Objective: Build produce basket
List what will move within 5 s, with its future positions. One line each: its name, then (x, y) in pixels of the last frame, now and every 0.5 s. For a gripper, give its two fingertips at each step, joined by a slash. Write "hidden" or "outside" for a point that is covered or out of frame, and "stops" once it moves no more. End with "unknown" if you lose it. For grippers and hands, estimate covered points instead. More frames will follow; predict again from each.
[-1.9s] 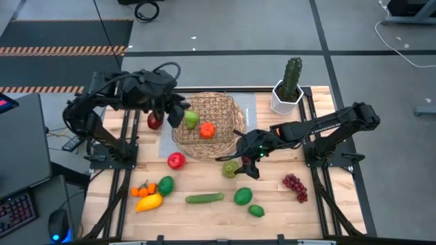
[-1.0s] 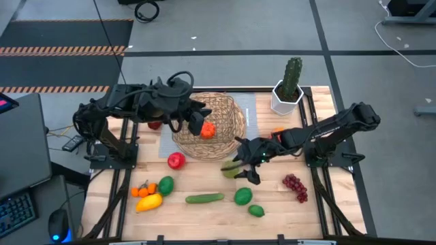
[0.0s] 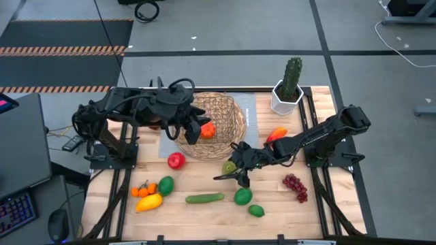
olive green pear: (230, 169) (230, 169) (230, 169) (230, 169) (230, 169) (230, 169) (230, 171) (225, 156) (216, 131) (213, 122) (214, 124)
robot's left gripper: (205, 113)/(210, 120) (205, 113)/(210, 120) (205, 113)/(210, 120) (204, 114)/(209, 121) (203, 114)/(208, 121) (203, 115)/(208, 122) (202, 118)/(208, 126) (202, 119)/(207, 127) (203, 121)/(208, 128) (202, 125)/(207, 134) (202, 128)/(206, 136)
robot's right gripper: (227, 176)/(229, 161) (229, 172)/(229, 164) (228, 171)/(228, 165) (227, 172)/(228, 165) (227, 170)/(228, 162) (226, 173)/(227, 168) (226, 172)/(226, 171) (216, 171)/(216, 170) (205, 126)/(206, 125) (211, 107)/(211, 106) (211, 113)/(214, 108)

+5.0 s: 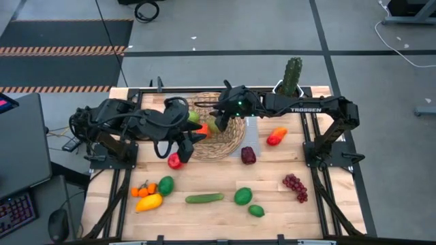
robot's left gripper: (202, 128)/(206, 136) (187, 126)/(192, 134) (180, 103)/(186, 109) (160, 128)/(165, 134) (181, 158)/(184, 166) (194, 190)/(195, 202) (204, 196)/(208, 209) (205, 197)/(208, 210) (206, 196)/(208, 207) (206, 193)/(207, 200) (208, 188)/(209, 189)
robot's right gripper: (211, 113)/(214, 108) (210, 130)/(214, 123) (220, 146)/(224, 138) (233, 137)/(238, 129) (236, 138)/(243, 131) (237, 153)/(245, 147) (250, 167)/(255, 157) (261, 157)/(264, 146) (261, 153)/(266, 143) stops

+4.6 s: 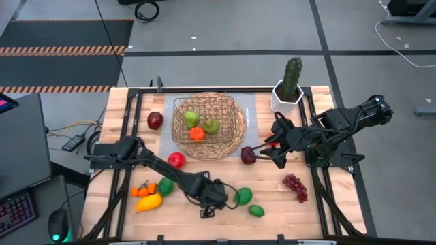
green cucumber: hidden (206, 190) (208, 189) (208, 189) (209, 190) (209, 191) (217, 181) (224, 158) (216, 132) (207, 114) (205, 114)
robot's left gripper: (208, 191)/(209, 198) (210, 187)/(210, 187) (209, 167)/(211, 168) (202, 176)/(212, 180) (206, 185)/(218, 189) (203, 187)/(208, 190) (219, 176)/(224, 180) (228, 148)/(234, 152) (222, 122)/(228, 127) (210, 106)/(216, 110) (206, 105)/(212, 110)
robot's right gripper: (261, 152)/(265, 142) (263, 150)/(268, 140) (267, 146)/(273, 136) (268, 148)/(273, 137) (270, 153)/(273, 141) (269, 150)/(273, 138) stops

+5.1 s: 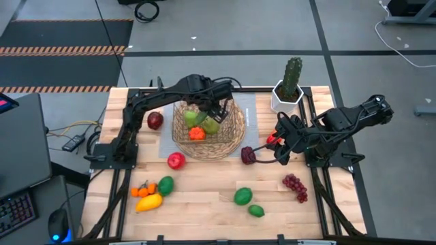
green cucumber: (205, 114) (201, 125) hidden hidden hidden (215, 133) stops
robot's left gripper: (206, 105)/(212, 110) (203, 106)/(212, 114) (224, 126)/(232, 135) (237, 141)/(243, 153) (232, 141)/(236, 153) (231, 145)/(235, 156) (227, 161)/(230, 169) (231, 160)/(234, 167) stops
robot's right gripper: (267, 147)/(273, 136) (267, 146)/(273, 136) (271, 146)/(277, 136) (266, 152)/(270, 142) (264, 157)/(268, 146) (265, 160)/(269, 149) (273, 176)/(278, 165) (293, 192)/(297, 182) (293, 191)/(302, 177) (294, 192)/(302, 180) (292, 193)/(300, 182)

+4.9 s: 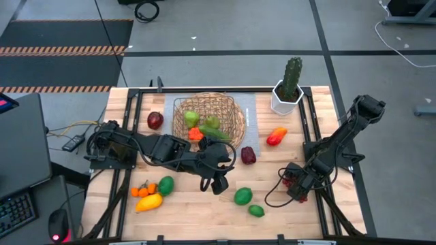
bunch of red grapes: (296, 187) (294, 189) (294, 191) (277, 187) (251, 147) (232, 126) (226, 120) (225, 123) stops
robot's left gripper: (231, 160)/(234, 167) (231, 160)/(234, 167) (231, 160)/(234, 167) (233, 161)/(235, 167) (238, 159)/(240, 166) (238, 144)/(240, 152) (238, 146)/(240, 154) (238, 146)/(240, 154) (232, 152)/(235, 159) (205, 163)/(208, 169) (182, 162)/(186, 169)
robot's right gripper: (292, 193)/(300, 183) (293, 192)/(298, 184) (293, 193)/(295, 190) (275, 189)/(276, 187) (248, 149)/(250, 147) (228, 120)/(230, 119) (223, 123)/(225, 122) (223, 118)/(227, 115) (221, 119)/(228, 114) (226, 128)/(230, 123) (232, 132)/(235, 126)

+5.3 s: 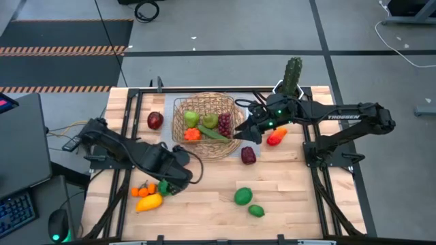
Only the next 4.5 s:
dark green lime: (166, 186) (166, 186) (166, 186) (166, 186) (166, 186) (167, 187) (169, 189) (171, 190) (175, 189) (187, 181)
robot's left gripper: (173, 165)/(176, 172) (151, 165)/(155, 171) (149, 180)/(156, 189) (148, 179)/(157, 190) (149, 184)/(159, 194) (157, 185)/(169, 192) (163, 185)/(176, 191) (165, 186)/(177, 191) (170, 186)/(181, 191) (184, 182)/(195, 188)

